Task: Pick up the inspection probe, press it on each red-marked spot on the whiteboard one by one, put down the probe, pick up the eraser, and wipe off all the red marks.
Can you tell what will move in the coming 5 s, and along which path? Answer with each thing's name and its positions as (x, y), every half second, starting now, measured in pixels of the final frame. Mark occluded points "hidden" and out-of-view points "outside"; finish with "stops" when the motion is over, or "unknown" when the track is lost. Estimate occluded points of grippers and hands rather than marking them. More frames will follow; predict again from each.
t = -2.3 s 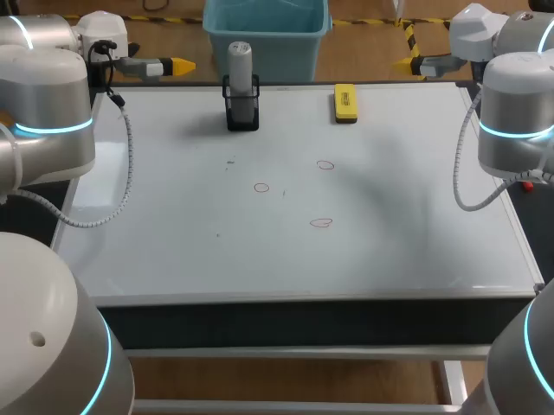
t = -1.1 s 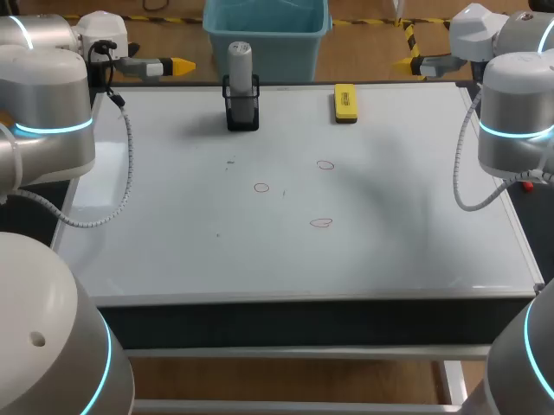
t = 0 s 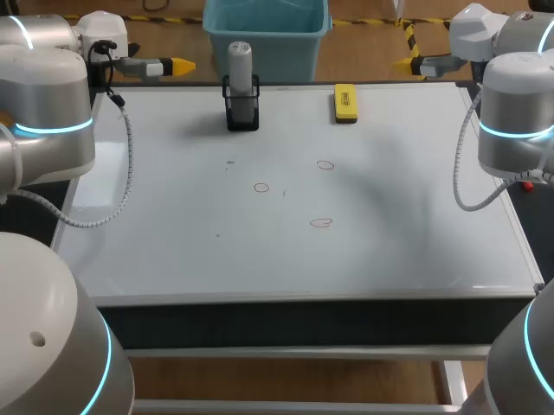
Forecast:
grey cylindrical inspection probe: (241, 82) (241, 82) (241, 82) (241, 82) (241, 82) (241, 82) (241, 82) (241, 82) (242, 81) (241, 77) (239, 58)
robot's left gripper: (163, 55) (165, 52) (176, 51) (191, 55) (213, 54) (234, 59) (250, 62) (256, 62) (257, 64) (255, 60) (252, 43)

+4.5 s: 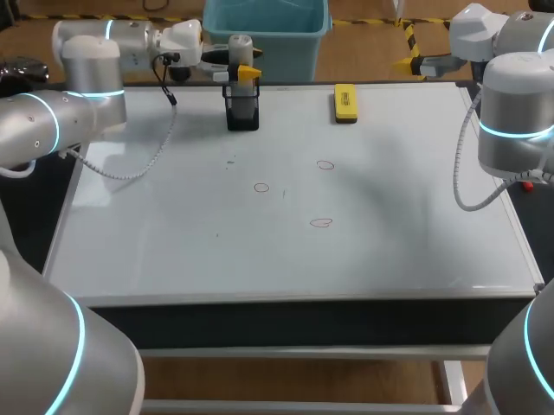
grey cylindrical inspection probe: (241, 77) (239, 58) (231, 43) (205, 45) (175, 60) (162, 72) (153, 82) stops
robot's left gripper: (255, 60) (252, 43) (246, 23) (219, 25) (186, 42) (171, 56) (162, 63) stops
robot's right gripper: (420, 46) (420, 46) (420, 46) (420, 46) (420, 46) (420, 46) (420, 46) (421, 49) (407, 52) (384, 68) (381, 77)

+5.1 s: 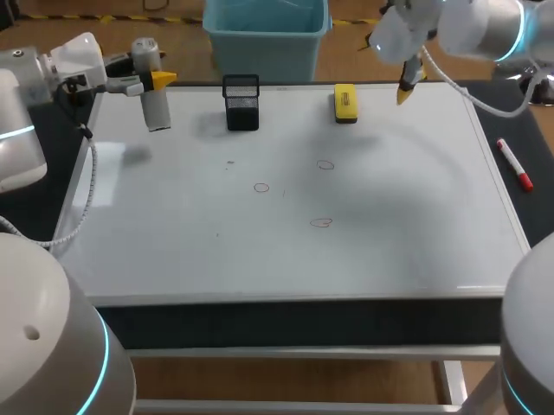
yellow whiteboard eraser: (345, 103) (345, 103) (345, 103) (345, 103) (345, 103) (345, 103) (345, 103) (345, 103) (346, 100) (358, 96) (387, 107)
robot's right gripper: (380, 77) (376, 75) (359, 83) (359, 92) (349, 97) (346, 97) (344, 100) (346, 103) (347, 100) (361, 97) (387, 108)

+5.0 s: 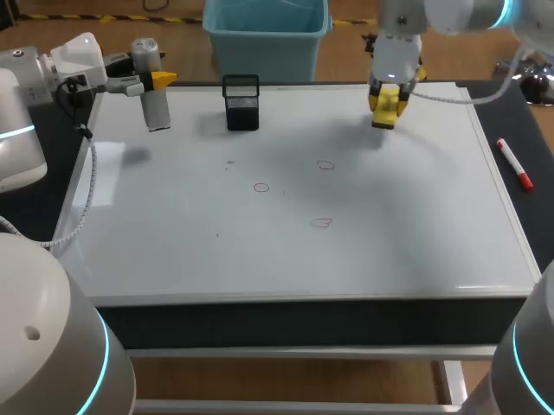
grey cylindrical inspection probe: (151, 84) (151, 84) (151, 84) (151, 84) (158, 87) (189, 103) (221, 119) (237, 132) (248, 140) (253, 146) (255, 148)
yellow whiteboard eraser: (387, 107) (410, 121) (419, 130) stops
robot's left gripper: (162, 64) (162, 64) (162, 64) (162, 64) (163, 64) (196, 77) (233, 101) (256, 117) (265, 124) (267, 131) (270, 133)
robot's right gripper: (387, 108) (411, 122) (420, 128) stops

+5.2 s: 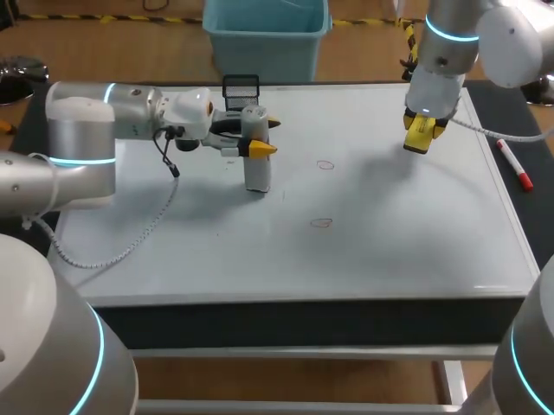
grey cylindrical inspection probe: (256, 149) (257, 150) (256, 150) (239, 140) (210, 122) (176, 105) (126, 90) (108, 88) stops
yellow whiteboard eraser: (421, 132) (421, 132) (421, 132) (421, 132) (421, 132) (421, 132) (421, 132) (414, 134) (381, 141) (348, 149) (300, 161)
robot's left gripper: (271, 133) (272, 135) (271, 136) (270, 135) (248, 113) (186, 84) (134, 70) (117, 69) stops
robot's right gripper: (423, 130) (423, 130) (423, 130) (423, 130) (423, 130) (423, 130) (423, 130) (423, 130) (419, 129) (354, 144) (296, 157)

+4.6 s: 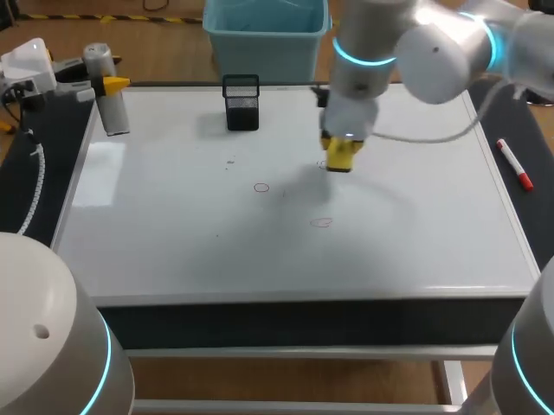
yellow whiteboard eraser: (341, 150) (290, 164) (256, 175) (249, 182) (253, 185) (261, 183) (277, 173) (294, 162) (347, 147) (410, 131) (429, 130)
robot's right gripper: (341, 147) (285, 162) (248, 171) (249, 179) (252, 184) (262, 183) (277, 181) (290, 162) (349, 141) (409, 132) (446, 131)

